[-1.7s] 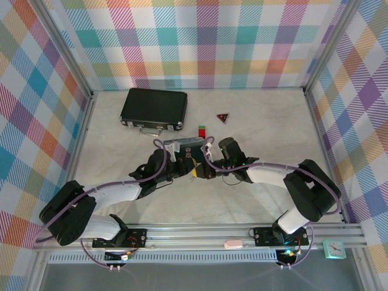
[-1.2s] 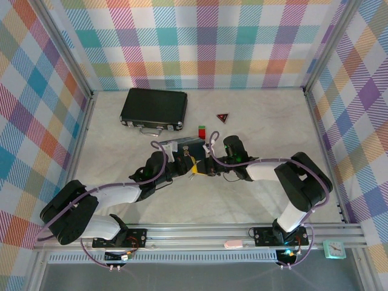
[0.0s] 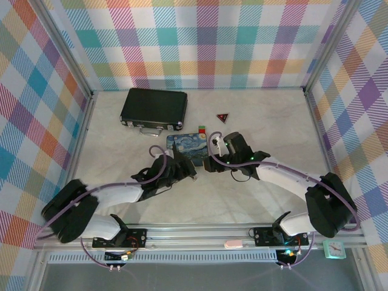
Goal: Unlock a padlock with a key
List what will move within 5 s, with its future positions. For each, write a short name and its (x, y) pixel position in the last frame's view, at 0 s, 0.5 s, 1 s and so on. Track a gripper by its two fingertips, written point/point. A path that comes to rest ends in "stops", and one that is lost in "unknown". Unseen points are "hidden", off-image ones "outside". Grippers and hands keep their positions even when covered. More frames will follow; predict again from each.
blue Starry Night tin lock box: (187, 150) (187, 149) (187, 149) (186, 145) (186, 143) (188, 142) (191, 143) (192, 144) (192, 143) (192, 140) (192, 138)
robot's left gripper: (180, 169)/(192, 163) (149, 155)/(162, 146) (147, 154)/(159, 144) (147, 154)/(160, 144) (149, 141)/(162, 133) (164, 137)/(175, 133) (173, 137)/(181, 134) (171, 139)/(181, 136) (170, 142)/(180, 139) (170, 144)/(179, 141) (165, 143)/(177, 140)
robot's right gripper: (205, 162)/(212, 160) (182, 173)/(190, 167) (190, 172)/(197, 166) (192, 169)/(195, 166) (193, 163)/(194, 162) (192, 162)/(192, 162) (193, 163)/(193, 162) (193, 164)/(194, 163) (192, 167)/(196, 163) (192, 163)/(192, 163) (193, 161)/(194, 161)

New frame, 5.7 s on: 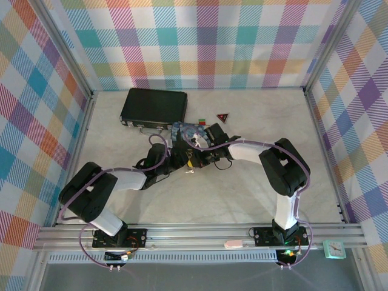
blue Starry Night tin lock box: (190, 139) (190, 140) (190, 140) (191, 141) (191, 141) (190, 142) (187, 142) (184, 142) (182, 142) (180, 144) (177, 146)
keys on a black keychain: (190, 164) (190, 164) (191, 164) (192, 164) (193, 165) (192, 165) (189, 164) (186, 163) (182, 162) (179, 162) (174, 164)
robot's left gripper: (183, 155)/(188, 153) (185, 152)/(190, 150) (188, 150)/(190, 149) (190, 151)/(190, 151) (190, 152)/(190, 152) (188, 153)/(188, 153) (184, 153)/(184, 153) (178, 154)/(178, 154) (173, 154)/(173, 154) (169, 156)/(169, 156) (165, 158)/(165, 158)
robot's right gripper: (190, 162)/(191, 162) (191, 161)/(192, 161) (191, 162)/(191, 162) (192, 163)/(192, 163) (195, 157)/(202, 154) (205, 136)/(215, 137) (202, 136)/(210, 139) (201, 136)/(208, 140) stops

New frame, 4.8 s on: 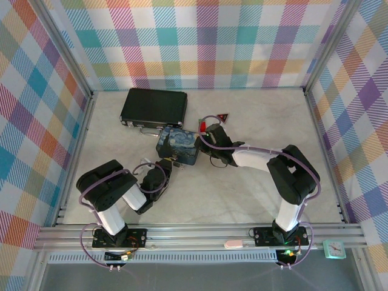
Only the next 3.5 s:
keys on a black keychain: (176, 164) (170, 163) (157, 165) (157, 183) (159, 194) stops
robot's left gripper: (167, 158)/(167, 158) (160, 155)/(160, 155) (147, 151)/(147, 151) (154, 175)/(154, 175) (152, 181)/(159, 179) (139, 165)/(156, 159) (111, 140)/(131, 134) (113, 144)/(132, 140)
robot's right gripper: (200, 139)/(207, 143) (205, 144)/(214, 147) (205, 142)/(216, 144) (217, 141)/(230, 142) (224, 143)/(237, 144) (247, 135)/(261, 137) (266, 138)/(280, 140) (260, 141)/(280, 142)

